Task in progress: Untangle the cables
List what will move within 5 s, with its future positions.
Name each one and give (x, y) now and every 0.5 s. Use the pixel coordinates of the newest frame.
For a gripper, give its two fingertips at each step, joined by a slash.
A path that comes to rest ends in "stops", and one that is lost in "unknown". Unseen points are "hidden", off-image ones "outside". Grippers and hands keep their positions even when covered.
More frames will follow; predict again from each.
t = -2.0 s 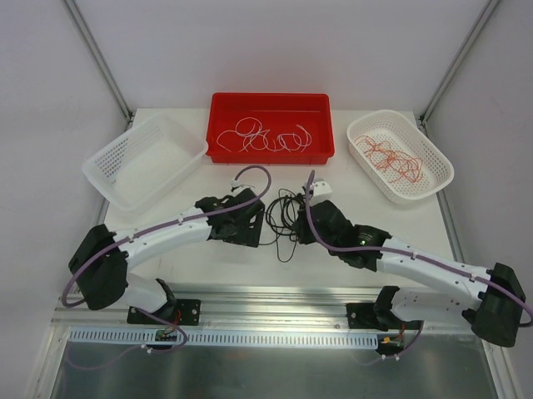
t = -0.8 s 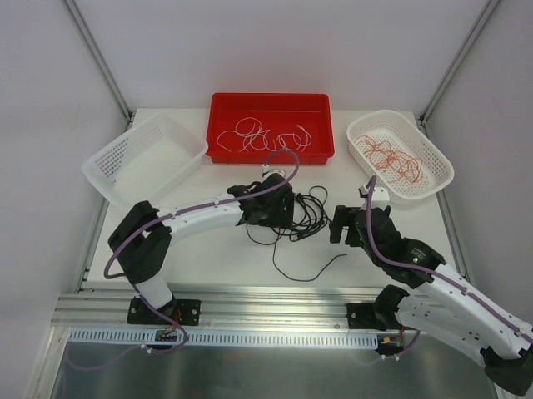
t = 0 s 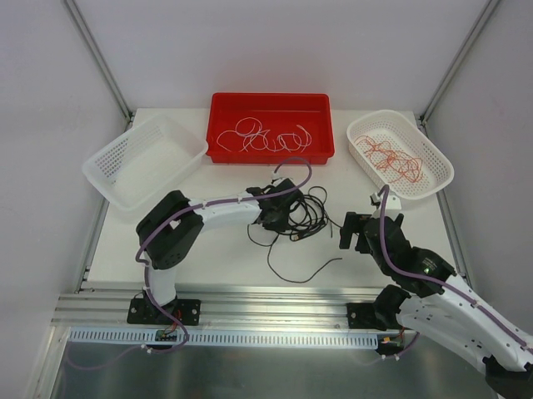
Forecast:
thin black wire: (288, 249) (276, 235) (227, 139) (164, 122) (136, 149) (148, 166) (139, 172) stops
thick black cable with plugs: (299, 218) (295, 218) (295, 218) (295, 218) (295, 218) (295, 218) (295, 218) (295, 218) (293, 215) (276, 181) (274, 205)
coiled black cable: (301, 217) (298, 217) (298, 217) (298, 217) (298, 217) (298, 217) (298, 217) (298, 217) (298, 217) (287, 216) (282, 216)
robot's left gripper: (280, 230)/(282, 230) (271, 198)/(272, 199) (213, 106)/(214, 106) (141, 75)/(142, 75) (130, 122)/(131, 121) (142, 161)/(149, 159) (142, 161)/(171, 149) (199, 222)/(227, 219) (202, 237)/(228, 233) (203, 231)/(230, 227) (206, 227)/(232, 225)
robot's right gripper: (342, 229)/(373, 230) (345, 228)/(375, 229) (346, 229)/(377, 230) (346, 231)/(377, 232) (342, 231)/(374, 231) (338, 230)/(369, 229) (323, 234)/(351, 231) (300, 219)/(320, 218) (299, 214)/(300, 214) (279, 125)/(279, 125) (294, 176)/(294, 176)

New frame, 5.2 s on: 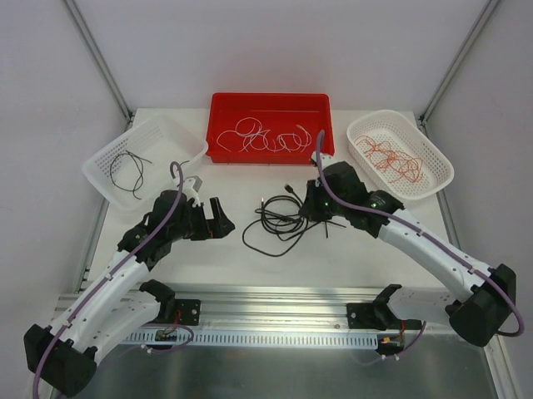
thick black cable with plugs: (276, 221) (279, 234) (279, 234) (280, 234) (280, 196) (239, 149) (182, 130) (157, 147) (152, 169) stops
robot's left gripper: (208, 227)/(234, 225) (225, 227)/(250, 223) (245, 233)/(267, 230) (258, 229)/(260, 229) (258, 181)/(259, 182) (210, 141)/(212, 141) (143, 127)/(144, 127) (118, 158)/(136, 139) (153, 172)/(178, 157) (221, 228)/(248, 227) (249, 219)/(272, 219)
robot's right gripper: (301, 211)/(301, 211) (307, 246)/(320, 245) (308, 240)/(331, 237) (316, 242)/(339, 239) (321, 238)/(345, 236) (324, 238)/(349, 237) (328, 240)/(355, 238) (328, 241)/(356, 238) (326, 234)/(354, 230) (313, 230)/(339, 225) (320, 229)/(346, 226)

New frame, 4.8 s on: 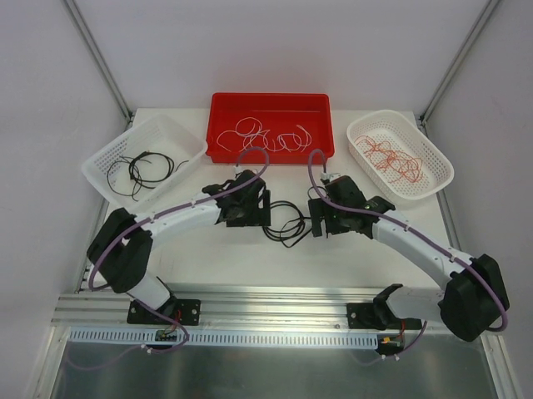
flat black cable: (311, 218) (311, 218) (311, 218) (325, 217) (367, 177) (375, 171) (328, 206) (319, 211) (315, 216) (306, 220) (269, 168)
robot's left gripper: (244, 224)/(268, 223) (249, 221)/(271, 220) (250, 224)/(270, 224) (245, 222)/(265, 221) (241, 221)/(261, 219) (232, 222)/(258, 221) (265, 210)/(290, 218) (297, 220)/(316, 233) (314, 229)/(316, 230) (316, 216)/(316, 217) (279, 137)/(280, 137)
robot's right gripper: (314, 230)/(340, 226) (321, 214)/(345, 214) (319, 215)/(330, 216) (350, 218)/(350, 218) (392, 169)/(392, 169) (382, 165)/(382, 165) (333, 201)/(333, 201) (317, 205)/(317, 205) (314, 206)/(314, 206) (323, 202)/(346, 198) (355, 207)/(386, 202)

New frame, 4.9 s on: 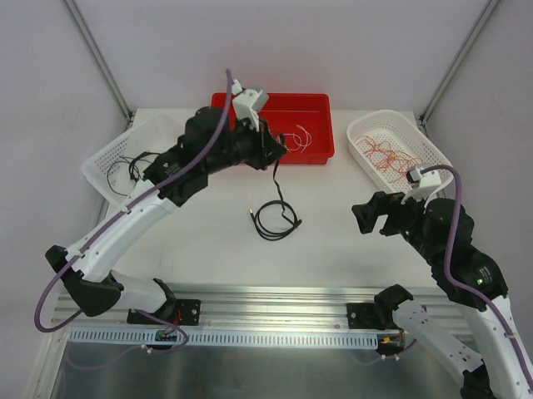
flat black cable: (281, 176) (186, 116) (161, 113) (138, 105) (132, 114) (152, 161) (150, 174) stops
robot's left gripper: (287, 149)/(288, 150) (198, 66)/(199, 66) (133, 59)/(134, 58) (112, 40)/(113, 39) (124, 64)/(125, 64) (156, 140)/(158, 139) (140, 151)/(163, 135) (185, 175)/(209, 165) (240, 220)/(263, 217) (250, 225)/(268, 223) (256, 222)/(258, 222)
robot's right gripper: (354, 206)/(385, 201) (352, 213)/(383, 209) (344, 217)/(374, 212) (339, 215)/(369, 209) (333, 214)/(362, 208) (330, 217)/(358, 210) (335, 220)/(362, 212) (338, 224)/(366, 217) (338, 226)/(365, 220) (343, 231)/(371, 223) (345, 233)/(373, 225)

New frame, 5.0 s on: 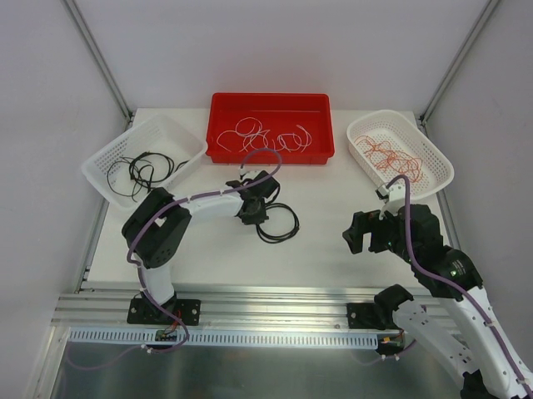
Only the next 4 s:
coiled black cable: (277, 223) (232, 172) (182, 134) (152, 170) stops
robot's left gripper: (256, 222)/(258, 222) (233, 187)/(235, 187) (152, 130)/(153, 130) (115, 157)/(137, 136) (120, 181)/(146, 161) (128, 207)/(162, 197) (124, 235)/(158, 229) (111, 245)/(144, 235) (110, 246)/(141, 232)
robot's right gripper: (345, 233)/(373, 225) (344, 233)/(373, 225) (343, 233)/(371, 226) (342, 233)/(370, 226) (343, 232)/(372, 227) (368, 234)/(400, 233) (404, 246)/(437, 247) (412, 249)/(445, 251) (413, 248)/(446, 251)

